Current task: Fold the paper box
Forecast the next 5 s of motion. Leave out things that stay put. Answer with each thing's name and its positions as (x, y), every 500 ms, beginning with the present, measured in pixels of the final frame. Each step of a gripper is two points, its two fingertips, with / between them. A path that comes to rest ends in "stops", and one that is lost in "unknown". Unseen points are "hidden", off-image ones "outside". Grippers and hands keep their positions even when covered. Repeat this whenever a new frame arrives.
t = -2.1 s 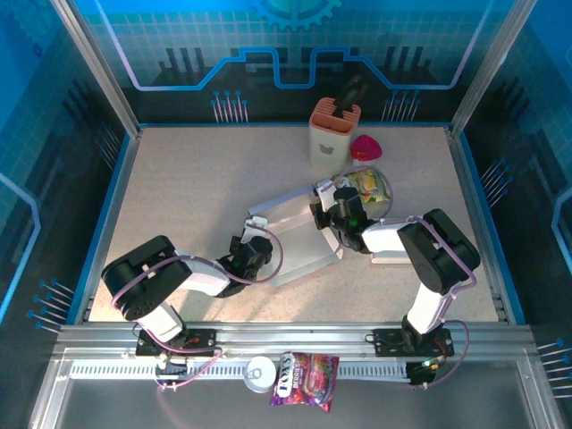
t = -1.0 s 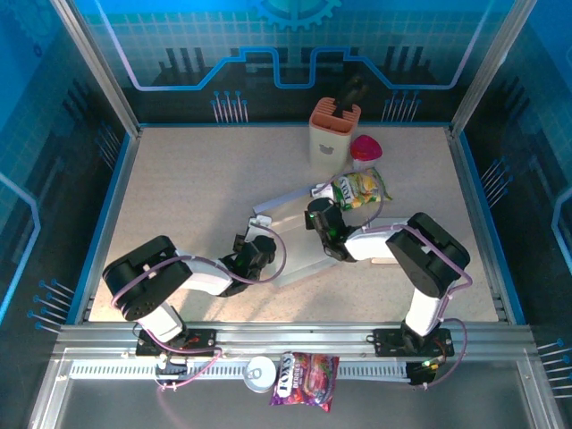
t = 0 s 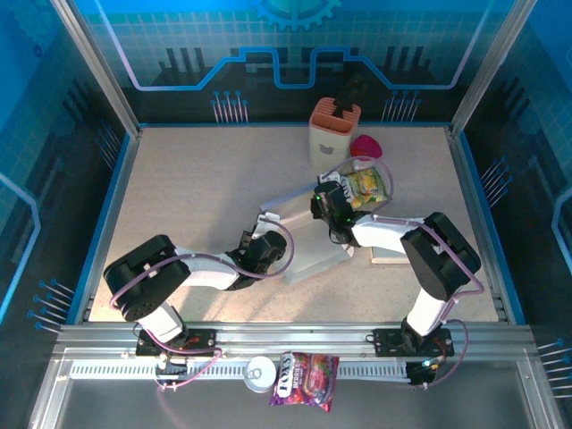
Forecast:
lavender paper box: (306, 233) (304, 232) (302, 237) (302, 242) (298, 241) (294, 239) (291, 242) (289, 241) (286, 240) stops
robot's left gripper: (262, 227)/(262, 227) (261, 226)/(261, 226) (260, 227)/(260, 227) (261, 232)/(261, 232) (257, 225)/(263, 226) (256, 222)/(256, 222) (253, 223)/(253, 223) (250, 219)/(259, 220) (248, 215)/(253, 215) stops
robot's right gripper: (320, 197)/(324, 196) (319, 195)/(322, 195) (323, 200)/(323, 200) (325, 208)/(325, 208) (323, 209)/(323, 209) (320, 208)/(320, 208) (317, 210)/(317, 210) stops

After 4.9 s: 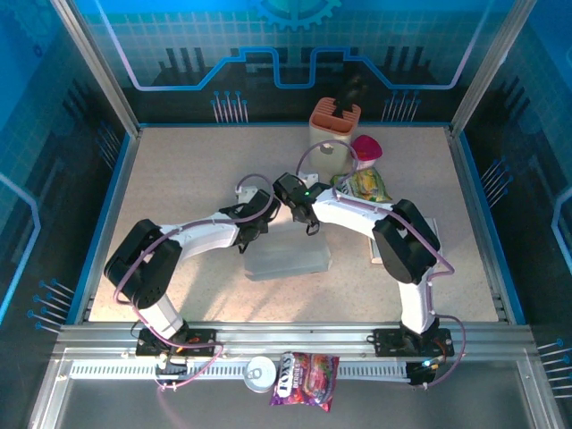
lavender paper box: (285, 239) (288, 234) (288, 233) (288, 231) (287, 232) (285, 234) (282, 232) (282, 232) (280, 230) (280, 216) (288, 220)
robot's left gripper: (249, 218)/(249, 218) (250, 216)/(251, 216) (249, 217)/(250, 217) (249, 216)/(249, 216) (243, 217)/(254, 217) (245, 213)/(266, 212) (233, 222)/(252, 220) (241, 220)/(246, 219) (240, 219)/(248, 218) (232, 212)/(252, 208) (212, 213)/(226, 209)
robot's right gripper: (314, 207)/(314, 207) (316, 206)/(316, 206) (315, 205)/(315, 205) (314, 205)/(315, 205) (314, 205)/(314, 205) (312, 207)/(312, 207) (311, 207)/(311, 207) (311, 208)/(311, 208) (310, 208)/(310, 208) (312, 208)/(312, 208) (324, 237)/(324, 237)

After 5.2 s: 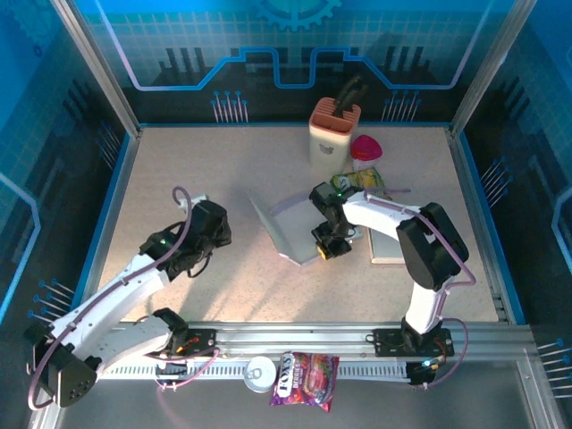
lavender paper box: (293, 226) (295, 237) (296, 238) (299, 238) (302, 239) (305, 240) (305, 243) (310, 239) (310, 235) (310, 230) (309, 226)
robot's left gripper: (212, 230)/(223, 226) (235, 249)/(242, 247) (246, 245)/(254, 241) (251, 240)/(264, 236) (252, 238)/(265, 234) (232, 237)/(248, 232) (237, 242)/(252, 241) (240, 244)/(256, 245) (246, 242)/(263, 244) (260, 230)/(268, 231) (266, 225)/(266, 225)
robot's right gripper: (325, 256)/(325, 256) (315, 263)/(322, 276) (300, 218)/(311, 225) (262, 227)/(276, 224) (267, 229)/(273, 227) (286, 213)/(286, 213) (298, 199)/(298, 199) (296, 194)/(299, 198) (301, 164)/(311, 169) (345, 171)/(352, 173) (343, 173)/(349, 174)

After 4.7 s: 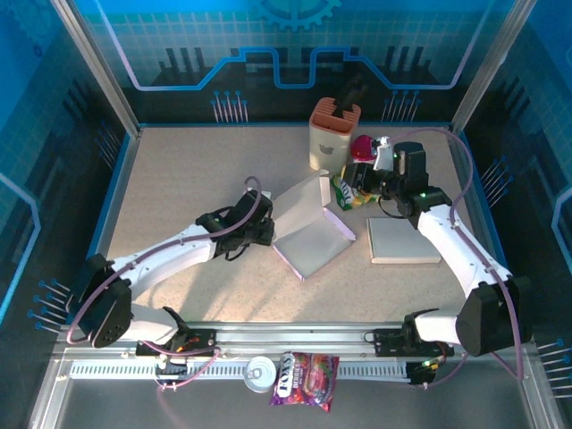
lavender paper box: (310, 228) (308, 224) (306, 221) (304, 218) (303, 219) (299, 221) (293, 221) (290, 227) (294, 231) (297, 233) (301, 240)
robot's left gripper: (263, 227)/(268, 228) (264, 223)/(265, 223) (264, 215)/(264, 215) (263, 213)/(264, 213) (263, 212)/(264, 212) (261, 205)/(262, 205) (259, 196)/(259, 196) (256, 206)/(256, 206) (260, 216)/(260, 216) (262, 219)/(262, 219) (266, 224)/(266, 224)
robot's right gripper: (343, 171)/(350, 173) (343, 176)/(350, 176) (338, 200)/(347, 196) (333, 198)/(341, 194) (335, 198)/(337, 197) (332, 192)/(332, 192) (326, 193)/(326, 193) (321, 199)/(321, 199) (324, 206)/(324, 206) (325, 210)/(327, 210) (317, 224)/(332, 224)

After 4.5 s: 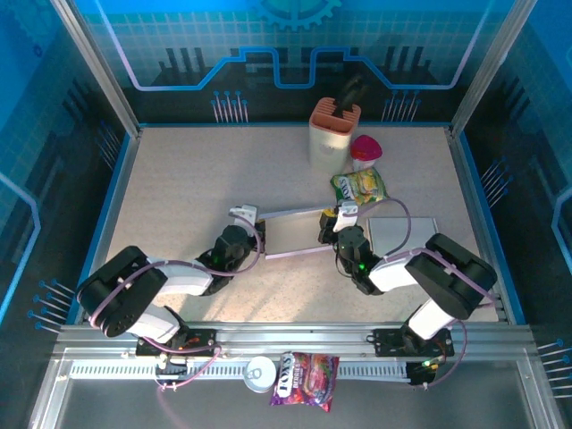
lavender paper box: (297, 233) (301, 240) (306, 247) (306, 248) (300, 242) (295, 239) (293, 237) (290, 235) (289, 233) stops
robot's left gripper: (262, 219)/(262, 219) (266, 224)/(266, 224) (272, 225)/(272, 226) (274, 227)/(274, 227) (261, 224)/(262, 224) (257, 224)/(257, 224) (256, 225)/(257, 225) (250, 228)/(260, 229) (234, 248)/(247, 245) (235, 245)/(251, 237) (252, 240)/(263, 235)
robot's right gripper: (325, 211)/(327, 210) (317, 224)/(332, 224) (325, 233)/(340, 236) (328, 242)/(345, 247) (327, 241)/(349, 247) (309, 220)/(322, 233) (300, 212)/(304, 224) (298, 222)/(298, 222) (298, 228)/(298, 228) (301, 237)/(301, 237) (299, 239)/(299, 239)

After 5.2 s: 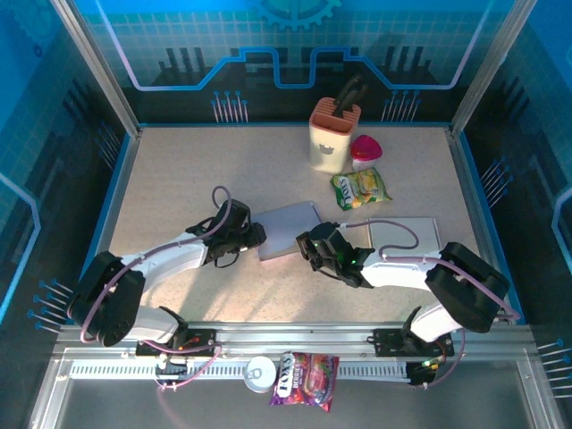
lavender paper box: (287, 231) (287, 231) (288, 231) (288, 231) (287, 231) (287, 231) (290, 231) (290, 230) (288, 227) (290, 223) (301, 219)
robot's left gripper: (250, 239)/(261, 235) (252, 239)/(260, 236) (253, 237)/(259, 236) (253, 237)/(258, 236) (253, 236)/(259, 234) (253, 234)/(258, 233) (257, 233)/(258, 233) (255, 233)/(255, 232) (255, 232)/(255, 232) (251, 231)/(257, 230) (275, 246)/(284, 260)
robot's right gripper: (299, 239)/(299, 240) (299, 241)/(307, 252) (335, 221)/(350, 228) (313, 221)/(326, 222) (313, 228)/(320, 228) (313, 228)/(319, 228) (314, 228)/(328, 229) (313, 227)/(326, 229) (307, 223)/(314, 227) (308, 218)/(311, 222) (322, 211)/(324, 218)

